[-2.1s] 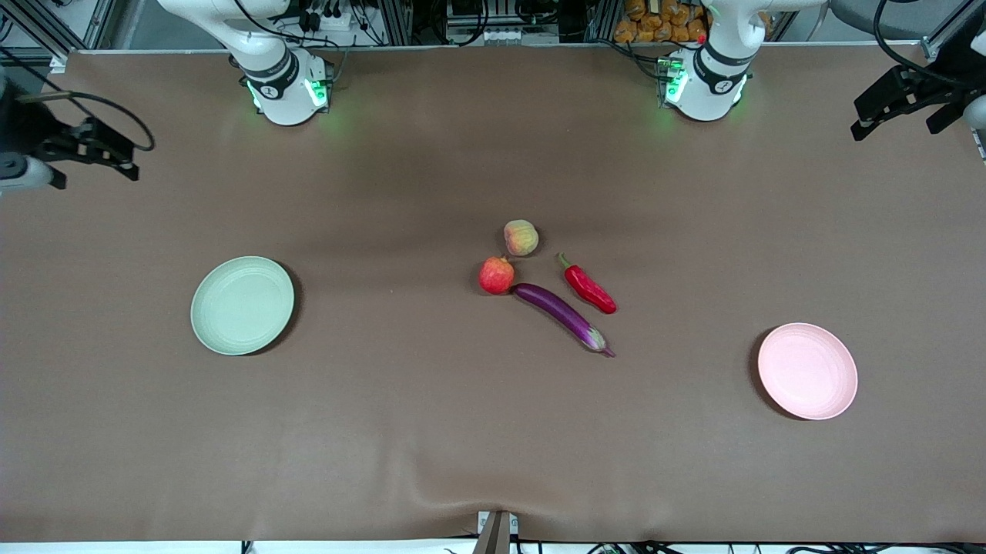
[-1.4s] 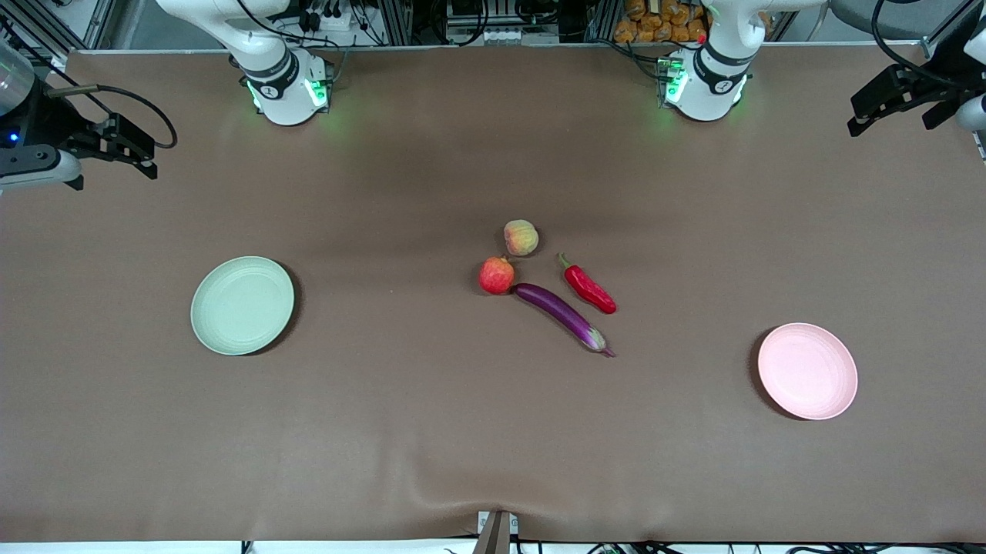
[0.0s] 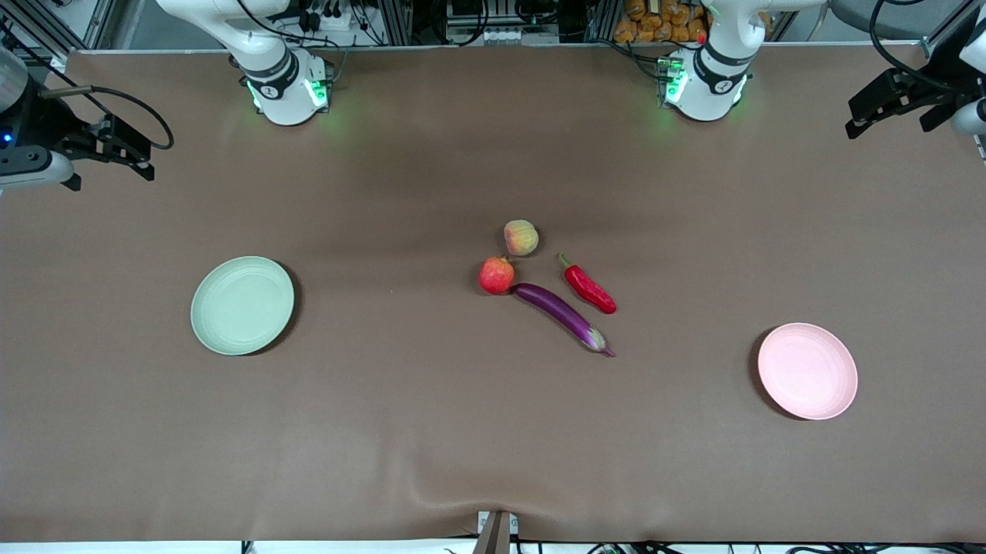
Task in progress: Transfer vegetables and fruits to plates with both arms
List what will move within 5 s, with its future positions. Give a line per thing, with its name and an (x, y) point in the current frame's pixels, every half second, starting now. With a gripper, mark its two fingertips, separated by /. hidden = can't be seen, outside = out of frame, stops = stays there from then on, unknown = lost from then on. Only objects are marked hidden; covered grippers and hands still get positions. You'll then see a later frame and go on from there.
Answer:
purple eggplant: (562, 317) (562, 317) (562, 317) (562, 317) (562, 317) (562, 317) (562, 317) (562, 317) (585, 323) (667, 344) (749, 364)
robot's left gripper: (851, 134)/(918, 127) (848, 137)/(916, 130) (832, 150)/(897, 145) (757, 208)/(817, 204) (670, 262)/(720, 259) (603, 284)/(644, 272) (559, 305)/(592, 284) (541, 323)/(568, 300) (548, 318)/(560, 306) (617, 338)/(632, 326) (725, 353)/(742, 345)
robot's right gripper: (84, 185)/(151, 175) (85, 185)/(152, 175) (73, 172)/(138, 165) (74, 174)/(139, 166) (76, 173)/(141, 165) (77, 172)/(142, 164) (77, 170)/(141, 163) (81, 171)/(146, 163) (86, 186)/(153, 177) (140, 219)/(199, 208) (223, 235)/(273, 234)

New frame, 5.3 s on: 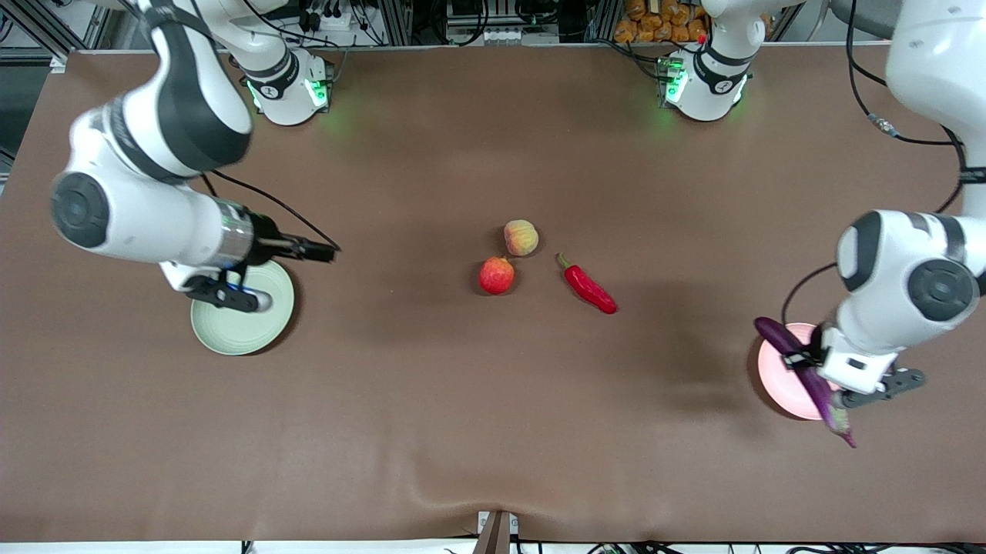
purple eggplant: (806, 379) (836, 387) (850, 392) (855, 396) (849, 398) (840, 400) (830, 402) stops
red chili pepper: (589, 288) (589, 288) (589, 288) (589, 288) (589, 288) (589, 288) (589, 288) (589, 288) (589, 288) (607, 292) (686, 308)
red pomegranate: (496, 275) (496, 275) (496, 275) (496, 275) (465, 285) (422, 297) (375, 310) (270, 316) (220, 303) (223, 293) (222, 291)
robot's left gripper: (788, 367)/(806, 361) (817, 374)/(834, 370) (836, 383)/(854, 379) (840, 386)/(857, 382) (838, 388)/(880, 377) (772, 361)/(813, 343) (635, 330)/(670, 304) (596, 313)/(620, 280) (582, 300)/(601, 269) (589, 298)/(598, 284) (666, 321)/(679, 309)
robot's right gripper: (287, 244)/(332, 253) (387, 285)/(425, 302) (443, 287)/(477, 308) (469, 274)/(503, 293) (480, 263)/(510, 281) (474, 274)/(500, 291) (361, 304)/(391, 321) (247, 317)/(282, 323) (204, 299)/(235, 300) (208, 296)/(245, 294) (291, 282)/(332, 292)

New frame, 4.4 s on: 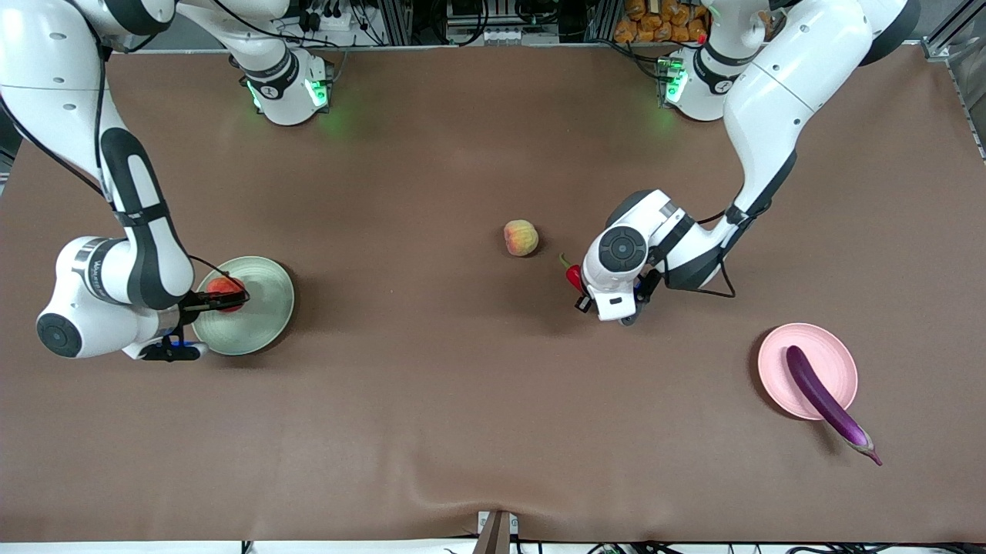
red chili pepper: (589, 288) (667, 304) (745, 319) (809, 326) (835, 339) (833, 349) (828, 354) (824, 358) stops
yellow-pink peach: (521, 237) (521, 237) (521, 237) (521, 237) (521, 237) (489, 247) (410, 273) (332, 299) (275, 314) (256, 313) (262, 311)
robot's left gripper: (587, 296)/(595, 282) (645, 320)/(656, 307) (734, 326)/(750, 317) (810, 332)/(827, 326) (829, 350)/(844, 343) (831, 354)/(846, 349) (818, 357)/(849, 345) (798, 354)/(836, 343) (782, 339)/(830, 332) (834, 306)/(895, 299) (806, 263)/(872, 257)
robot's right gripper: (204, 295)/(240, 294) (255, 290)/(296, 295) (390, 258)/(430, 276) (485, 226)/(518, 251) (507, 218)/(536, 244) (511, 227)/(534, 249) (441, 277)/(469, 298) (328, 299)/(362, 313) (235, 312)/(271, 319) stops

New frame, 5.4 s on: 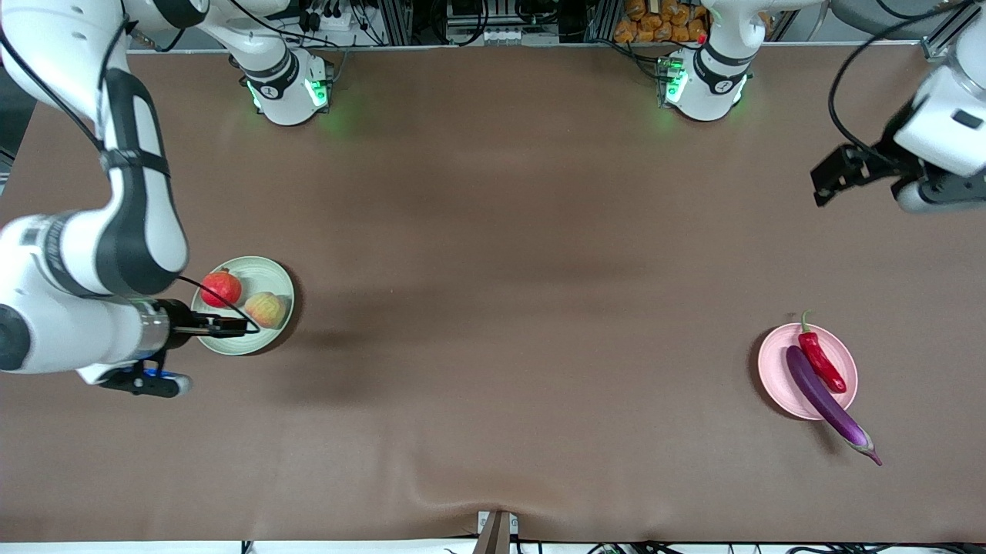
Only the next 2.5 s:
robot's left gripper: (820, 202)/(890, 195) (825, 166)/(892, 156) (836, 150)/(902, 141) (850, 146)/(918, 138) (846, 155)/(913, 148) (843, 153)/(910, 146)
robot's right gripper: (197, 317)/(244, 324) (147, 302)/(201, 306) (77, 212)/(138, 204) (85, 169)/(147, 163) (71, 176)/(135, 173) (69, 185)/(133, 181)

